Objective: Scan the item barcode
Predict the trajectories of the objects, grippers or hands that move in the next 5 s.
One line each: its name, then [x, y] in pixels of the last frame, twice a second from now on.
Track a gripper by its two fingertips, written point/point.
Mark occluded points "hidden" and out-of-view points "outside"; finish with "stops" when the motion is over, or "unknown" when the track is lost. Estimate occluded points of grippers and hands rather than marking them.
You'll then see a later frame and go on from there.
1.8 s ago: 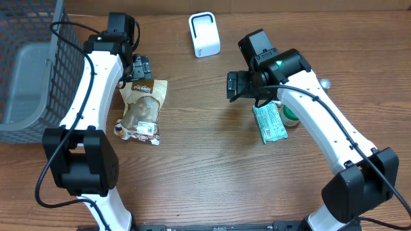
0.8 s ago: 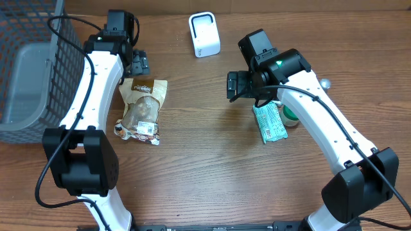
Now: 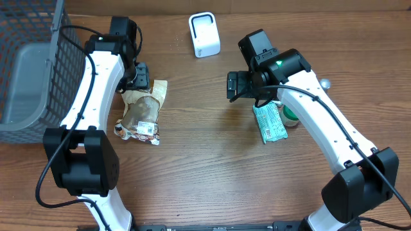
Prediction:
tan and clear snack pouch: [141, 112] [141, 112] [141, 112] [158, 112] [160, 112] [161, 112] [161, 112] [160, 112] [160, 111] [163, 105] [170, 96]
robot's left gripper: [122, 88]/[143, 86] [119, 104]/[141, 103] [128, 114]/[146, 113] [146, 120]/[164, 117] [142, 110]/[168, 101] [135, 104]/[161, 95] [133, 103]/[158, 95] [137, 113]/[160, 106] [149, 111]/[158, 108] [166, 90]/[168, 90] [177, 79]/[177, 79]

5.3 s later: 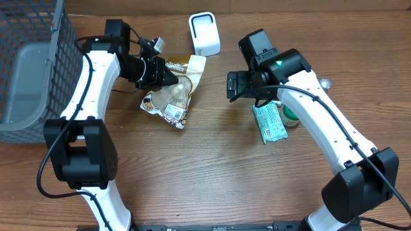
tan and clear snack pouch: [174, 90] [171, 80] [169, 69] [167, 60] hidden hidden [200, 2] [201, 4] [203, 7] [205, 8] [205, 10]
robot's left gripper: [177, 81]/[177, 81] [181, 81]/[182, 81] [181, 79]/[182, 79] [163, 36]/[163, 36] outside outside outside outside outside [215, 3]/[215, 3] [217, 2]/[217, 2]

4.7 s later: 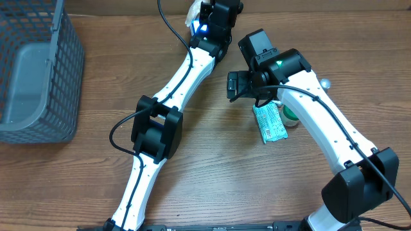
tan and clear snack pouch: [205, 9] [205, 11] [199, 8] [185, 6] [196, 66] [209, 96] [218, 111] [222, 118] stops
robot's left gripper: outside [216, 6]/[217, 6] outside [182, 17]/[183, 17] [199, 68]/[199, 68] [214, 92]/[215, 92] [226, 108]/[227, 108] [228, 103]/[230, 102] [226, 102]/[227, 102] [220, 99]/[220, 99] [219, 105]/[221, 105]

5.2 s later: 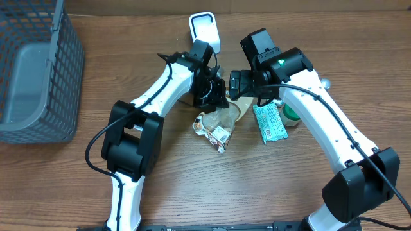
robot's left gripper: [226, 107]/[229, 106] [221, 113]/[244, 105] [195, 99]/[220, 92] [139, 80]/[169, 80] [124, 77]/[155, 77] stops

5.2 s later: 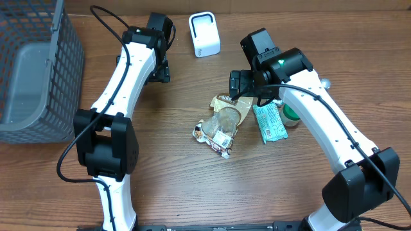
robot's left gripper: [124, 77]/[155, 77] [124, 77]/[155, 77] [124, 77]/[155, 77] [85, 55]/[128, 46] [51, 69]/[102, 54] [99, 112]/[138, 105] [119, 119]/[152, 113] [120, 126]/[151, 123] [110, 138]/[140, 131] [108, 136]/[142, 134] [108, 135]/[143, 135]

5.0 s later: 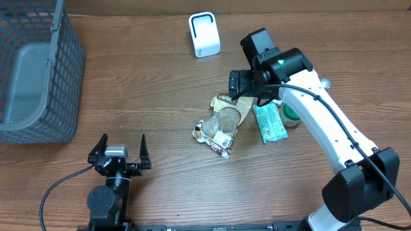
robot's right gripper: [234, 89]/[266, 92] [234, 89]/[266, 92] [234, 89]/[266, 92] [234, 89]/[266, 92] [234, 89]/[266, 92] [234, 89]/[266, 92] [239, 80]/[274, 84] [278, 84]/[317, 86] [342, 139]/[380, 131] [337, 166]/[378, 167] [349, 180]/[390, 185]

